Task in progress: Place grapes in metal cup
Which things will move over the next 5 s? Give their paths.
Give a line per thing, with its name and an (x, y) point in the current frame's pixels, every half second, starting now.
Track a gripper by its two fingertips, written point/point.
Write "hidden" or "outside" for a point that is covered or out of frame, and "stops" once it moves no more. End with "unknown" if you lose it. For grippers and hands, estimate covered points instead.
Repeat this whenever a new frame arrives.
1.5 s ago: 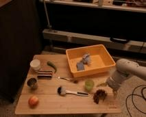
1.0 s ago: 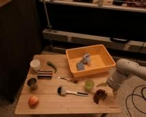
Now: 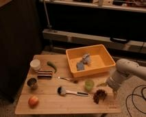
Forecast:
bunch of dark red grapes: (100, 96) (100, 96) (100, 96) (100, 96) (100, 96) (100, 95) (100, 96) (100, 95) (102, 92) (102, 85) (91, 81)
robot's right gripper: (98, 87)/(113, 97) (98, 87)/(113, 97) (97, 86)/(112, 96) (96, 86)/(110, 96) (94, 87)/(108, 97) (94, 89)/(107, 98) (98, 93)/(102, 96) (100, 93)/(101, 94) (102, 91)/(103, 91) (103, 81)/(104, 81) (90, 72)/(91, 72)

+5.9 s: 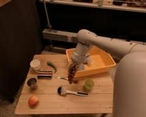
bunch of dark red grapes: (72, 73) (67, 72) (61, 71) (51, 68) (42, 65) (37, 65) (36, 68) (34, 69) (32, 70) (31, 71) (29, 72)
robot's right gripper: (70, 72)/(71, 72) (70, 72)/(71, 72) (63, 71)/(64, 71) (46, 66)/(47, 66) (40, 64)/(41, 64) (33, 66)/(35, 66) (33, 69)/(34, 68) (31, 69)/(32, 69) (28, 70)/(29, 70) (26, 71)/(27, 71) (24, 71)/(26, 71)

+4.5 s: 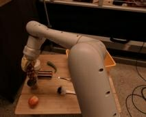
bunch of dark red grapes: (31, 71) (29, 72) (28, 73) (29, 74) (31, 74) (31, 75) (30, 76) (29, 76) (28, 77) (28, 77) (30, 78)
robot's right gripper: (26, 71)/(27, 71) (24, 71)/(26, 71) (23, 73)/(24, 72) (24, 72)/(25, 72) (25, 73)/(26, 73) (25, 74)/(26, 74) (24, 75)/(25, 74) (22, 76)/(23, 76) (20, 76)/(21, 76) (20, 76)/(21, 76) (22, 77)/(23, 77)

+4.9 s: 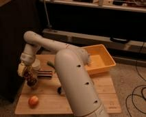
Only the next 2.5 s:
robot's right gripper: (22, 77)/(22, 76) (23, 77)/(24, 77) (22, 78)/(23, 78) (21, 80)/(21, 80) stops

